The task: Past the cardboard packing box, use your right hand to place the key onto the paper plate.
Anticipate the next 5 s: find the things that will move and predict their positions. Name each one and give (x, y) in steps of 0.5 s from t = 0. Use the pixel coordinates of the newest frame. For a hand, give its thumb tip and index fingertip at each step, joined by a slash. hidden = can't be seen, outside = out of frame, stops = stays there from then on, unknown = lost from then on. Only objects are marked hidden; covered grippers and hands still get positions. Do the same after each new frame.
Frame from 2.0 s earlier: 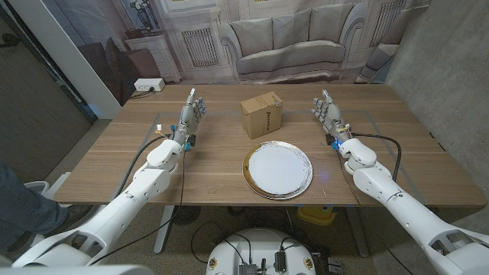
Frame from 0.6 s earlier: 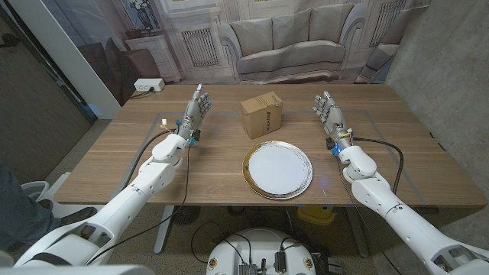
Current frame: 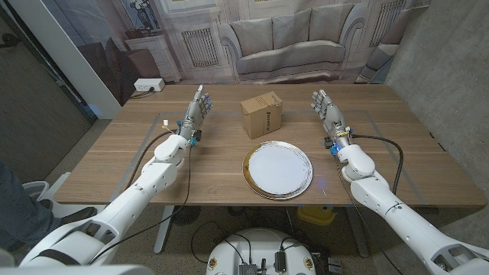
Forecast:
right robot hand: (321, 90)/(313, 94) (320, 92)/(314, 92) (320, 95)/(316, 93) (318, 97)/(317, 91) (315, 100)/(318, 90) (313, 102)/(317, 91) (311, 104)/(316, 92) (309, 106)/(313, 92) (305, 107)/(309, 92) (301, 108)/(306, 93) (298, 109)/(302, 94)

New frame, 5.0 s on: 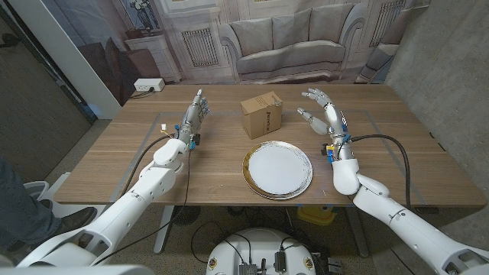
right robot hand: (298, 109)/(302, 94) (294, 110)/(297, 95) (292, 112)/(294, 96) (290, 113)/(291, 98) (289, 113)/(289, 99) (287, 113)/(287, 100) (285, 113)/(284, 100) (283, 112)/(282, 100) (282, 112)/(280, 100) (280, 112)/(277, 100) (278, 111)/(276, 99)

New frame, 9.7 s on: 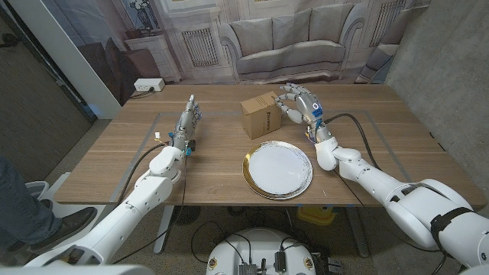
right robot hand: (277, 102)/(275, 99) (276, 101)/(275, 97) (276, 99)/(274, 96) (276, 97)/(275, 94) (276, 96)/(275, 94) (278, 96)/(276, 94) (278, 98)/(276, 96) (279, 100)/(277, 98) (280, 103)/(277, 101) (279, 107)/(277, 104) (278, 111)/(277, 108)

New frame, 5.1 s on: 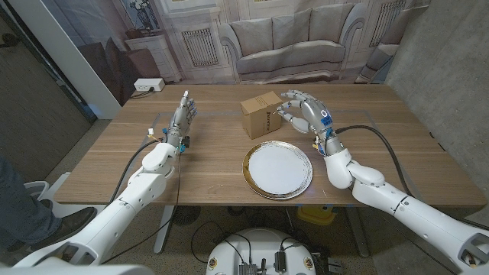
small metal key: (275, 112) (274, 117) (273, 121) (271, 126) (269, 131) (270, 134) (271, 139) (271, 143) (271, 146) (271, 150) (271, 153)
right robot hand: (278, 112)/(277, 109) (277, 115)/(277, 113) (276, 120)/(275, 117) (274, 125)/(273, 121) (272, 129)/(271, 126) (273, 133)/(272, 130) (273, 137)/(272, 134) (274, 141)/(273, 138) (274, 144)/(273, 141) (274, 147)/(273, 145) (274, 150)/(273, 147)

